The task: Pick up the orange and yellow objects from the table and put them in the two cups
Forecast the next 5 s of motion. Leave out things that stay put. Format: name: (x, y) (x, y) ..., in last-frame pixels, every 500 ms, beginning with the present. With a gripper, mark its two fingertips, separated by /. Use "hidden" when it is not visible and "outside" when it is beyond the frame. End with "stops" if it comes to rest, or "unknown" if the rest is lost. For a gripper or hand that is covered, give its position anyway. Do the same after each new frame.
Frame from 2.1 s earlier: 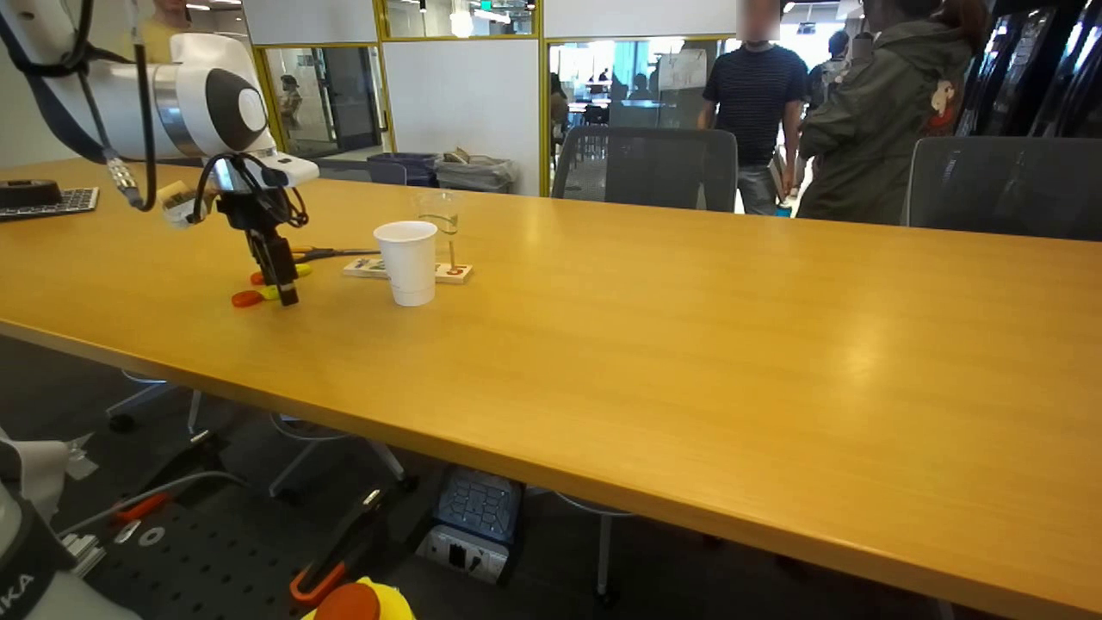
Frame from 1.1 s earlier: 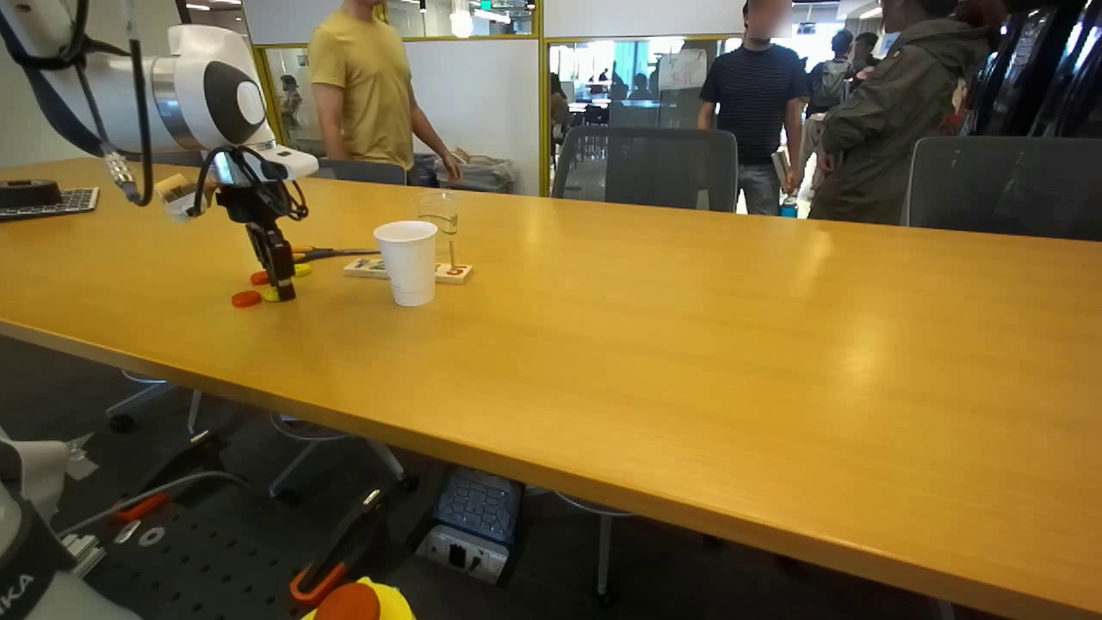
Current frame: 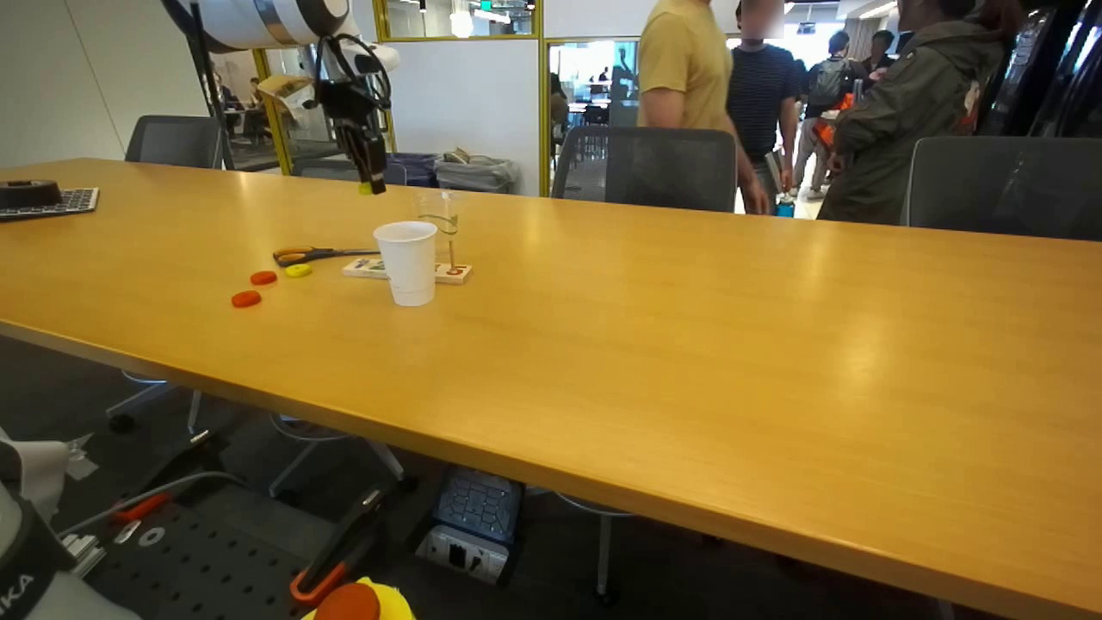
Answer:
yellow disc: (369, 188) (402, 185) (436, 183) (440, 192) (448, 255) stops
gripper: (380, 192)/(370, 186) (416, 178)/(406, 173) (448, 188)/(438, 183) (450, 193)/(440, 188) (448, 185)/(426, 179) (390, 182)/(363, 174) (311, 226)/(283, 217) (292, 279)/(256, 267) (271, 291)/(228, 278) (246, 296)/(198, 284) (256, 304)/(210, 296)

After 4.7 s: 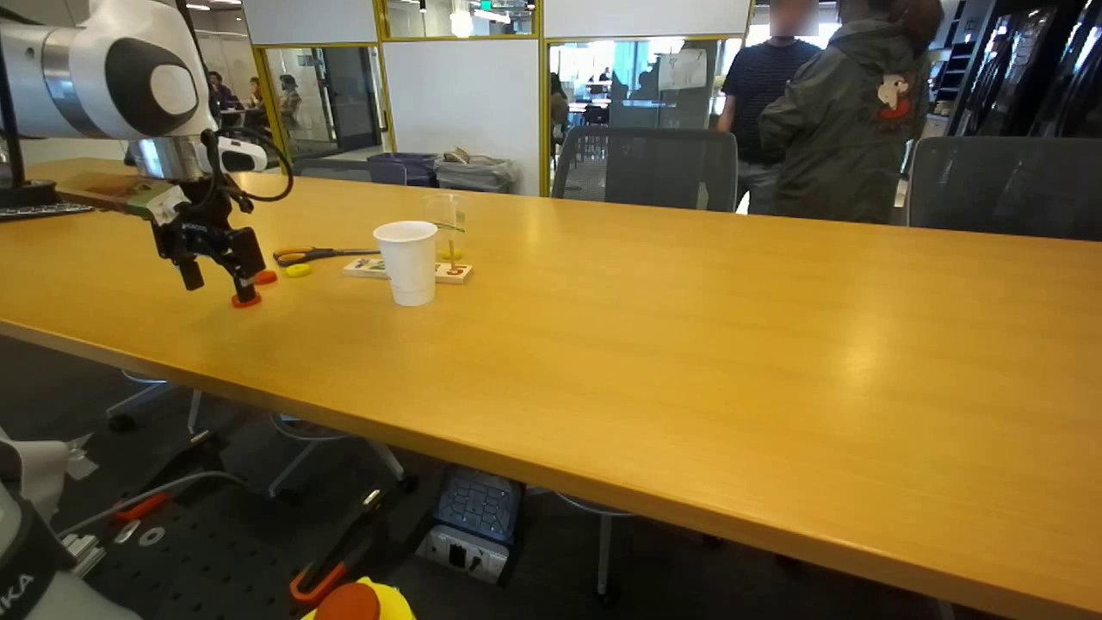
orange disc: (246, 298) (246, 298) (246, 298) (246, 298) (246, 298) (245, 298) (249, 293) (293, 255) (352, 227) (397, 207) (413, 203)
gripper: (247, 298)/(198, 288) (260, 304)/(214, 297) (262, 304)/(217, 297) (272, 303)/(228, 295) (271, 303)/(228, 295) (266, 301)/(234, 295) (262, 297)/(243, 294) (299, 262)/(281, 259) (374, 224)/(355, 225) (416, 205)/(397, 208) (431, 200)/(411, 205)

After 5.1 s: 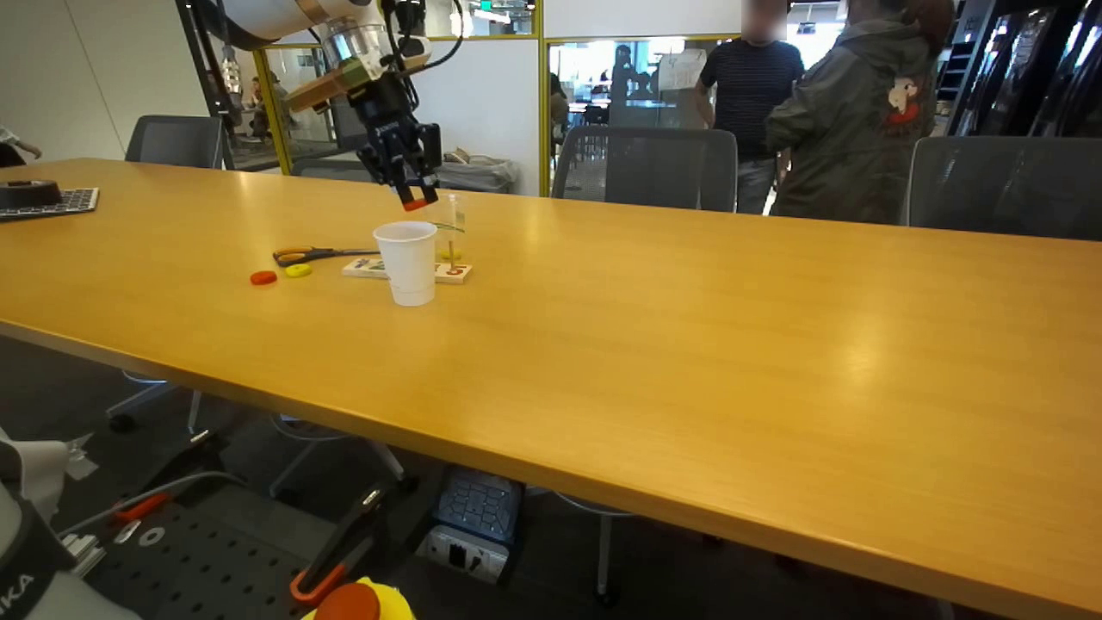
gripper: (433, 202)/(413, 208) (437, 213)/(417, 219) (431, 210)/(391, 216) (381, 202)/(335, 202) (327, 224)/(290, 219) (303, 254)/(279, 243) (299, 268)/(277, 255) (308, 273)/(286, 259) (311, 275)/(289, 262) (314, 279)/(293, 267) (317, 273)/(306, 268)

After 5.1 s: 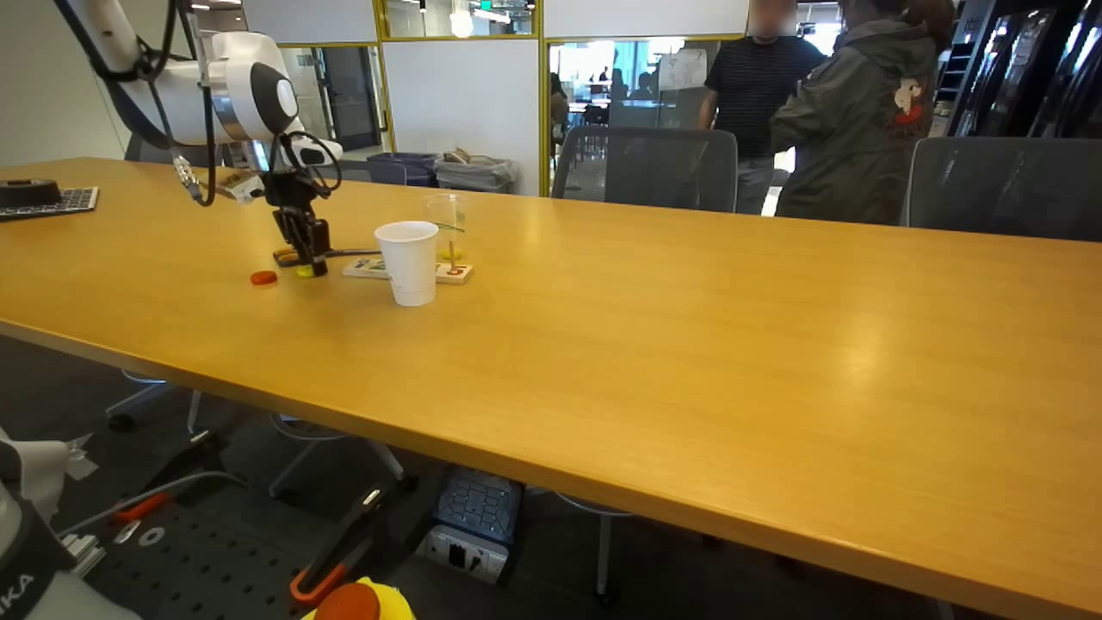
yellow disc: (308, 270) (341, 227) (393, 191) (435, 180) (443, 189) (443, 231) (444, 251) stops
gripper: (321, 273)/(310, 268) (351, 230)/(340, 225) (403, 191)/(392, 187) (452, 176)/(441, 173) (456, 193)/(444, 191) (459, 197)/(440, 194) (431, 195)/(401, 190) (323, 222)/(287, 219) (273, 252)/(232, 246) (275, 277)/(233, 270) (280, 282)/(239, 274)

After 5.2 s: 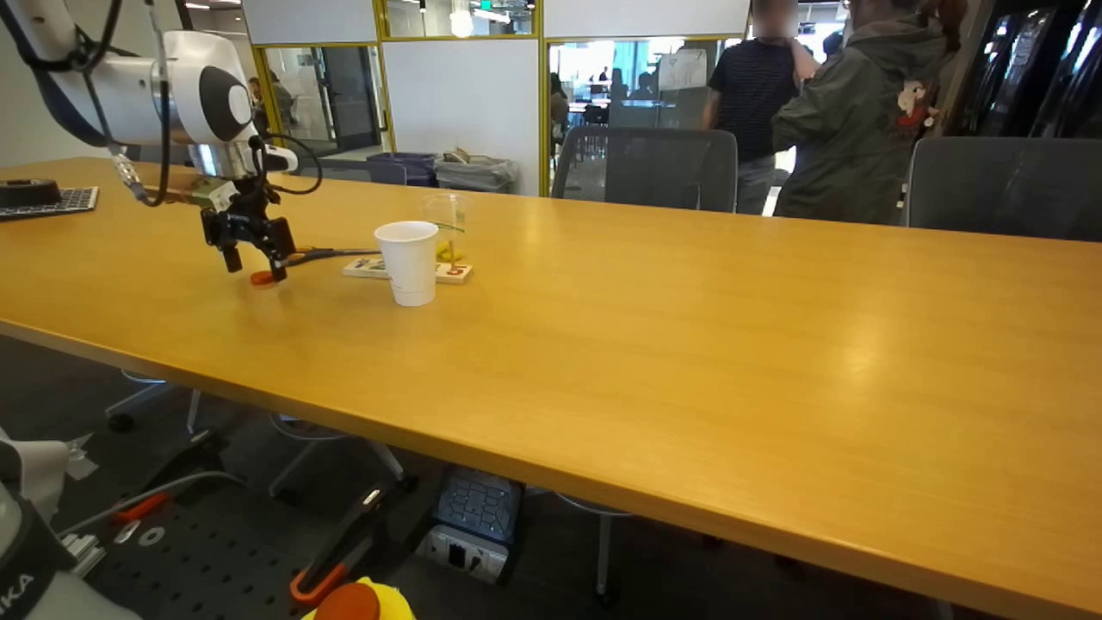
orange disc: (263, 277) (263, 277) (263, 277) (301, 250) (338, 222) (396, 195) (419, 205) (413, 215) hidden hidden hidden
gripper: (279, 278)/(237, 271) (280, 276)/(238, 268) (283, 280)/(256, 275) (288, 277)/(269, 275) (348, 225)/(330, 227) (413, 192)/(396, 197) (436, 204)/(418, 209) (429, 215)/(410, 220) (427, 216)/(397, 222) (440, 175)/(385, 182) (372, 80)/(301, 94)

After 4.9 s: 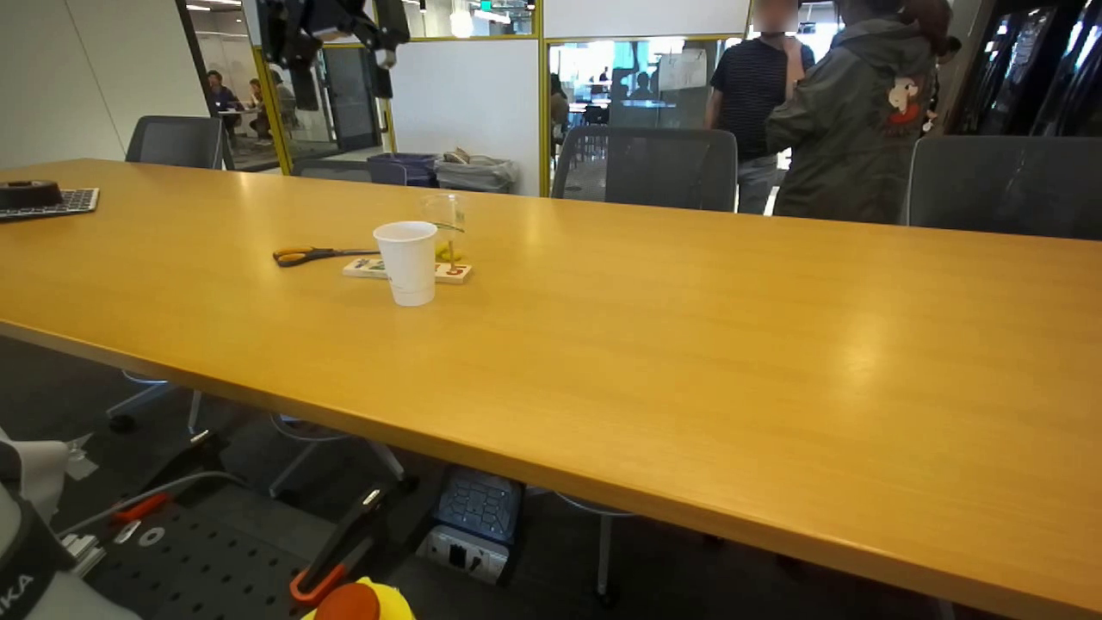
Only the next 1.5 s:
gripper: (384, 96)/(314, 109) outside/(241, 13) (326, 12)/(235, 15) (353, 37)/(258, 37)

